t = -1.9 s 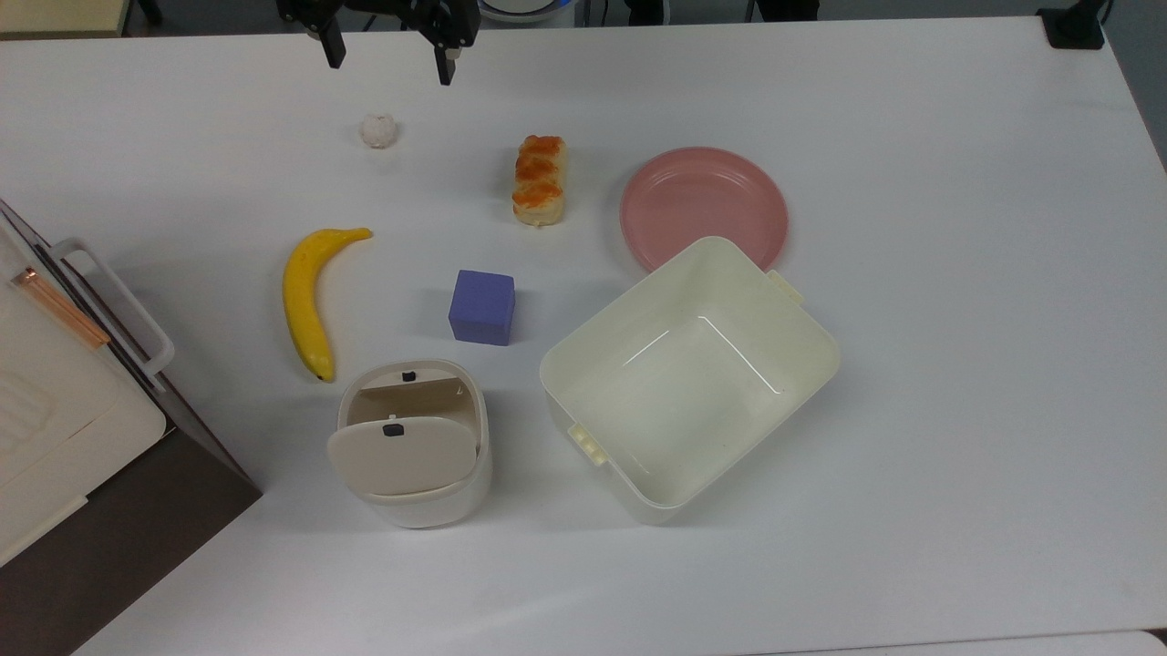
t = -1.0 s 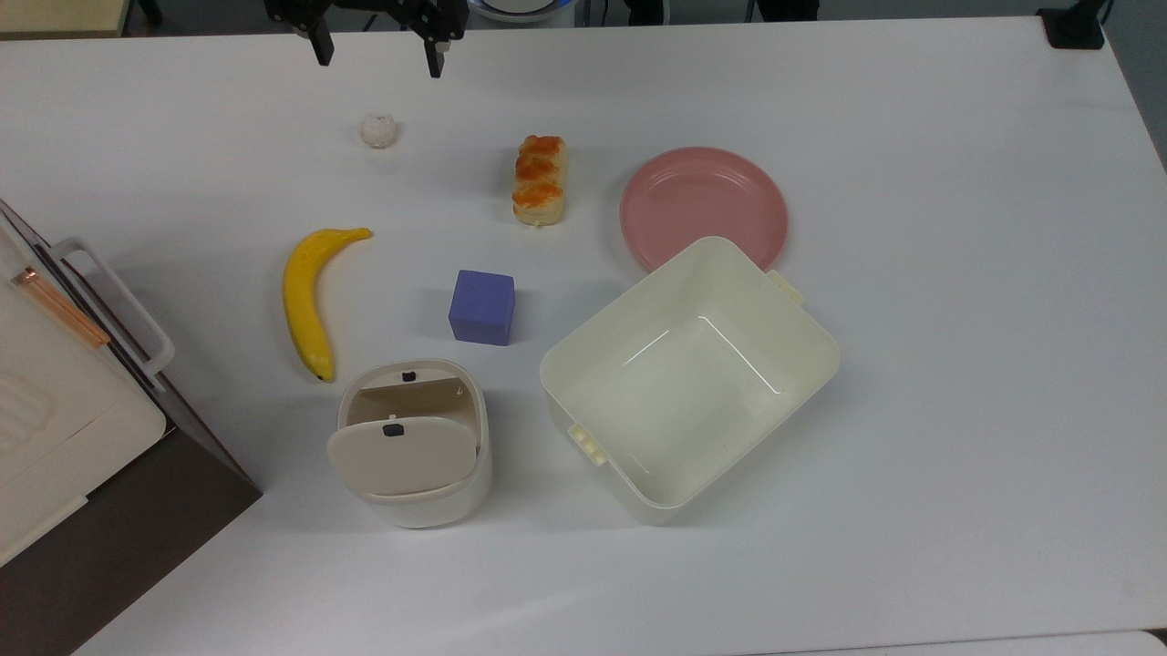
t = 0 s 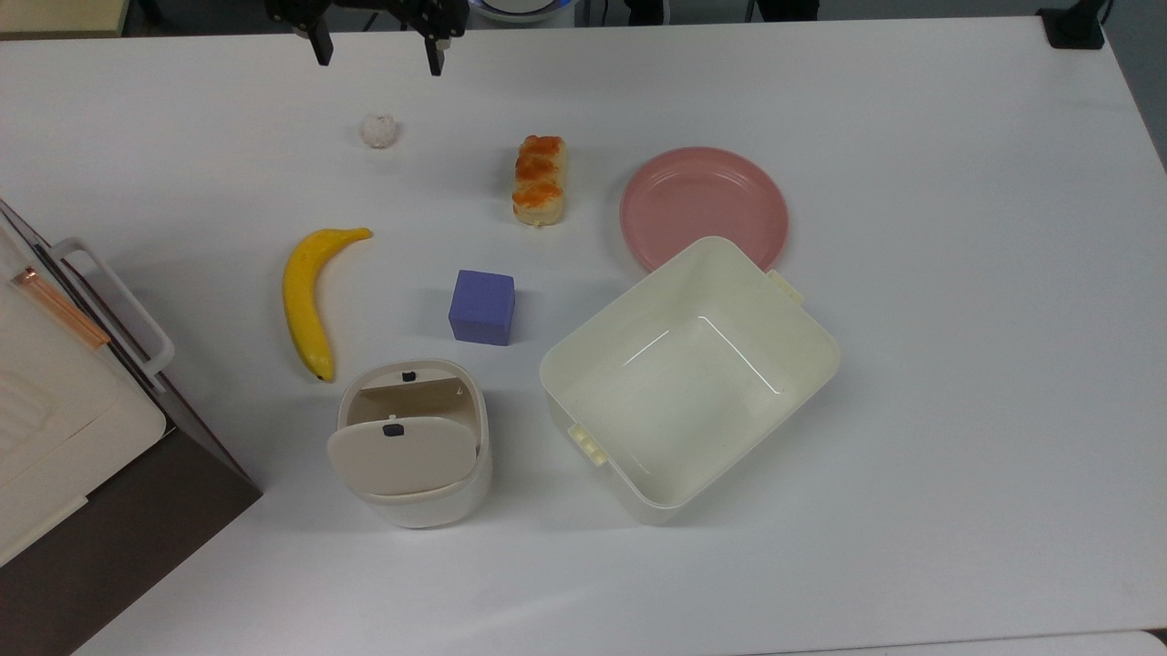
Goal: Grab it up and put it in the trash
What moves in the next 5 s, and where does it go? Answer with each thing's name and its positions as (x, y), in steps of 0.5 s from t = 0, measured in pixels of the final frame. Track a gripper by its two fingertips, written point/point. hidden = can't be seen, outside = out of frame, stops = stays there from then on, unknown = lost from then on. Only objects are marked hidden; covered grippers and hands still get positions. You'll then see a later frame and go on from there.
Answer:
gripper: (332, 60)/(433, 69) (334, 61)/(435, 70) (340, 66)/(439, 75) (344, 55)/(442, 63) (337, 45)/(431, 54) (370, 69)/(450, 76) (367, 82)/(442, 90) (356, 88)/(428, 97) (358, 112)/(428, 122) (364, 129)/(427, 137) (387, 138)/(406, 140)

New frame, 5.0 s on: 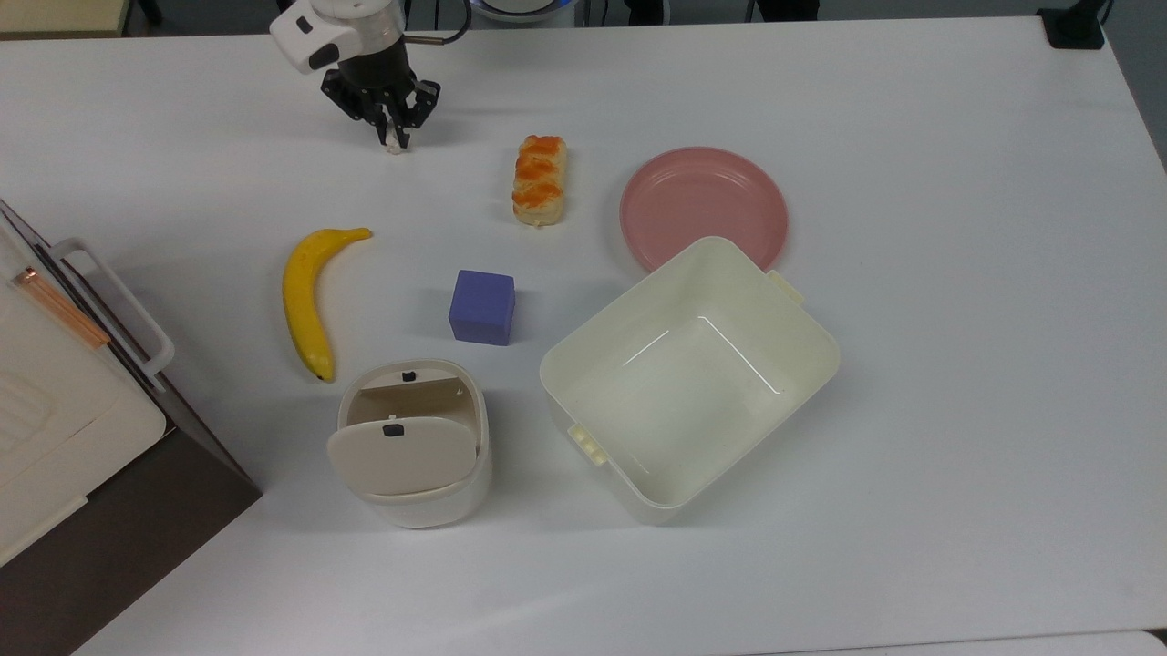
white crumpled paper ball: (394, 137) (379, 144) (381, 146) (419, 236) (405, 314) (389, 360) (386, 390) hidden hidden hidden hidden
gripper: (388, 138)/(405, 140) (370, 145)/(386, 148) (367, 134)/(383, 139) (415, 237)/(430, 246) (399, 312)/(410, 325) (383, 351)/(392, 366) (380, 382)/(389, 402) (371, 354)/(405, 421) (382, 348)/(449, 407) (369, 262)/(456, 302) (354, 138)/(452, 162)

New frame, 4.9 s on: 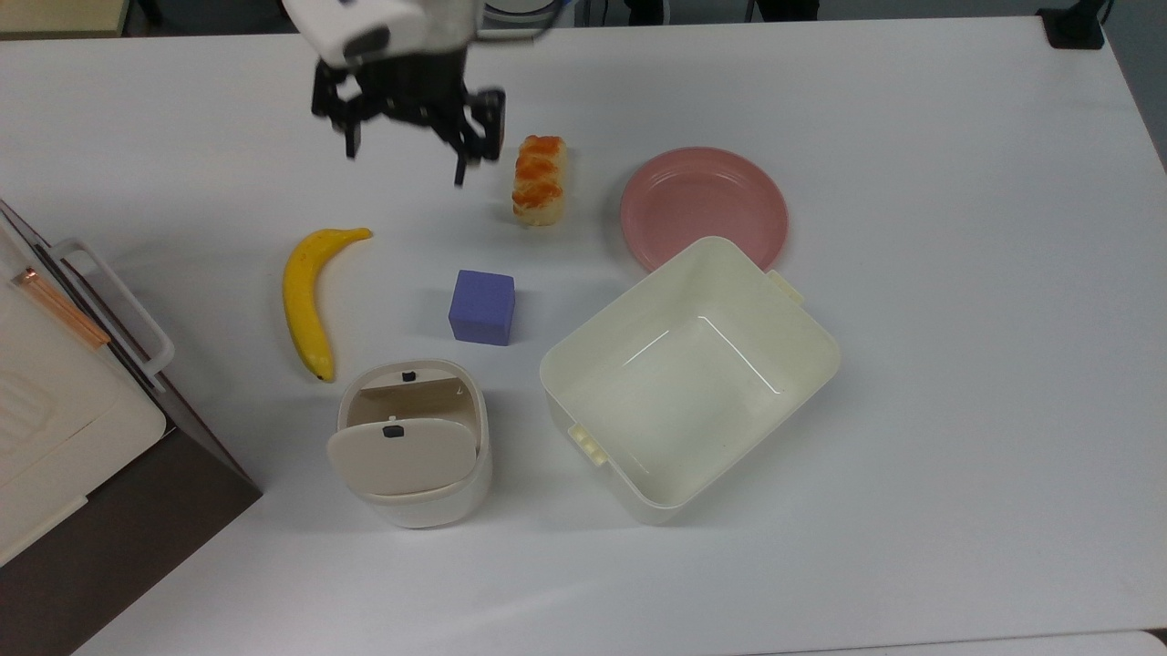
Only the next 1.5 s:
gripper: (358, 156)/(454, 182) (343, 91)/(444, 107) (342, 62)/(440, 76) (351, 44)/(447, 60)

